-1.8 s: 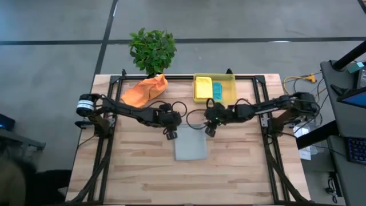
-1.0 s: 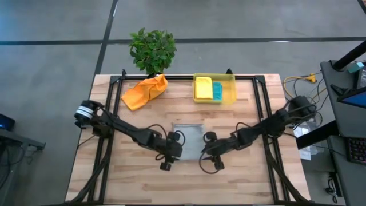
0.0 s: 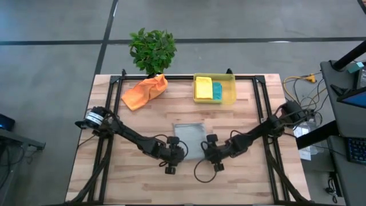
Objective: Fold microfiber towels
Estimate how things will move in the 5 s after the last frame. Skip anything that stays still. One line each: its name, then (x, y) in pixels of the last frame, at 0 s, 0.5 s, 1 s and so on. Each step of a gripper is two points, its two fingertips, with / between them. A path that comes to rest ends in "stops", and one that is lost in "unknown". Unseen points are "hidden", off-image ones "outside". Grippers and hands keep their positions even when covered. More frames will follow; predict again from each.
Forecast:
gray microfiber towel: (190, 142) (191, 146) (192, 150) (193, 148) (194, 142) (195, 137) (196, 131) (195, 125) (194, 122) stops
robot's left gripper: (180, 154)/(180, 159) (180, 156)/(180, 156) (180, 158)/(180, 158) (181, 147)/(181, 147) (180, 155)/(180, 155) (183, 128)/(183, 128) (184, 125)/(184, 125) (184, 118)/(184, 118) (181, 109)/(183, 114) (187, 117)/(186, 124) (187, 112)/(186, 119)
robot's right gripper: (206, 156)/(205, 151) (206, 158)/(206, 158) (207, 165)/(207, 165) (206, 155)/(206, 155) (207, 156)/(207, 156) (206, 138)/(206, 138) (208, 131)/(208, 131) (208, 123)/(209, 122) (202, 120)/(204, 116) (196, 126)/(198, 119) (194, 125)/(197, 116)

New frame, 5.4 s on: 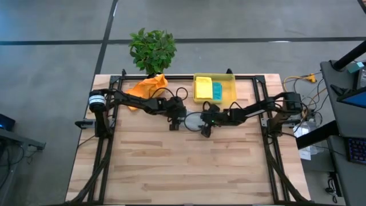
gray microfiber towel: (194, 121) (196, 125) (197, 130) (198, 130) (198, 130) (198, 130) (198, 130) (198, 130) (197, 131) (195, 132) (194, 134)
robot's left gripper: (184, 113)/(183, 120) (183, 120)/(184, 126) (184, 133)/(189, 137) (187, 129)/(192, 134) (181, 126)/(184, 131) (181, 129)/(183, 131) (181, 129)/(183, 132) (181, 129)/(183, 132) (185, 123)/(186, 127) (189, 118)/(191, 126) (189, 116)/(189, 123)
robot's right gripper: (199, 126)/(202, 117) (202, 127)/(205, 120) (216, 137)/(220, 138) (215, 133)/(220, 136) (211, 128)/(216, 131) (208, 126)/(214, 129) (207, 128)/(212, 130) (209, 128)/(212, 129) (210, 128)/(210, 128) (207, 129)/(207, 129) (203, 127)/(203, 126)

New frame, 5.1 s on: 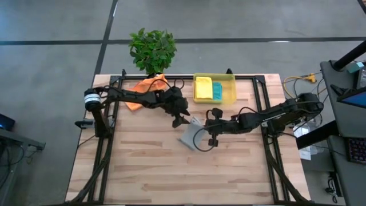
gray microfiber towel: (193, 134) (193, 134) (193, 132) (192, 130) (191, 131) (192, 131) (196, 129) (199, 127) stops
robot's left gripper: (190, 116)/(189, 123) (192, 122)/(190, 129) (192, 125)/(192, 125) (191, 125)/(191, 125) (191, 126)/(191, 126) (191, 125)/(191, 125) (199, 120)/(199, 120) (202, 114)/(203, 118) (194, 106)/(196, 113) (193, 111)/(193, 112) (196, 115)/(197, 115)
robot's right gripper: (203, 127)/(203, 127) (200, 126)/(200, 126) (201, 125)/(201, 125) (203, 126)/(204, 122) (202, 132)/(206, 126) (201, 132)/(205, 126) (207, 133)/(212, 128) (212, 135)/(218, 132) (206, 128)/(210, 126) (215, 127)/(218, 129) (213, 122)/(218, 126)

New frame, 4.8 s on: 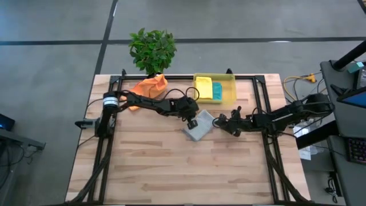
robot's left gripper: (196, 114)/(196, 114) (196, 117)/(196, 118) (196, 118)/(196, 118) (196, 119)/(196, 119) (195, 120)/(195, 120) (196, 125)/(196, 125) (193, 133)/(193, 133) (193, 134)/(193, 134) (196, 132)/(196, 132) (193, 113)/(194, 118) (189, 109)/(191, 117)
robot's right gripper: (214, 123)/(220, 127) (210, 121)/(216, 126) (209, 123)/(215, 127) (210, 131)/(215, 135) (210, 129)/(216, 134) (210, 128)/(216, 132) (210, 125)/(215, 130) (205, 126)/(210, 129) (208, 128)/(208, 128) (208, 126)/(208, 126) (205, 121)/(205, 121)

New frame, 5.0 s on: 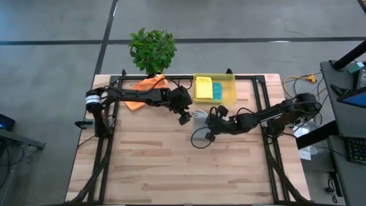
gray microfiber towel: (202, 125) (204, 114) (205, 97) (195, 89) (200, 88) (202, 87) stops
robot's left gripper: (189, 109)/(191, 117) (178, 103)/(180, 111) stops
robot's right gripper: (205, 121)/(205, 121) (208, 112)/(208, 112) (210, 94)/(210, 94) (197, 83)/(197, 82) (202, 83)/(202, 83) (206, 82)/(206, 82) (207, 80)/(207, 80) (203, 83)/(204, 82) (208, 80)/(210, 77) (204, 71)/(204, 71) (207, 75)/(207, 75)

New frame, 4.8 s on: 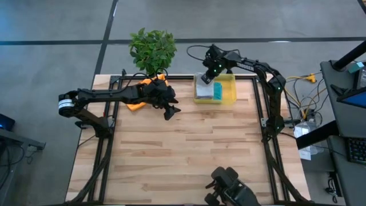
orange microfiber towel: (145, 92) (145, 92) (145, 92) (145, 92) (145, 92) (145, 92) (145, 93) (145, 94) (145, 97) (163, 123) (168, 129)
robot's left gripper: (178, 103)/(180, 110) (178, 103)/(180, 110) (177, 104)/(179, 112) (177, 102)/(178, 109) (146, 97)/(149, 106) (150, 88)/(155, 95) (152, 82)/(157, 87) (153, 81)/(156, 84) (158, 85)/(158, 85) (167, 108)/(167, 108) (174, 108)/(174, 108)
robot's right gripper: (207, 77)/(207, 77) (204, 74)/(204, 74) (198, 77)/(198, 77) (203, 69)/(203, 69) (213, 96)/(213, 96) (215, 111)/(215, 111) (215, 111)/(215, 111) (215, 112)/(215, 112) (214, 114)/(214, 114) (203, 117)/(203, 117) (186, 122)/(186, 116)

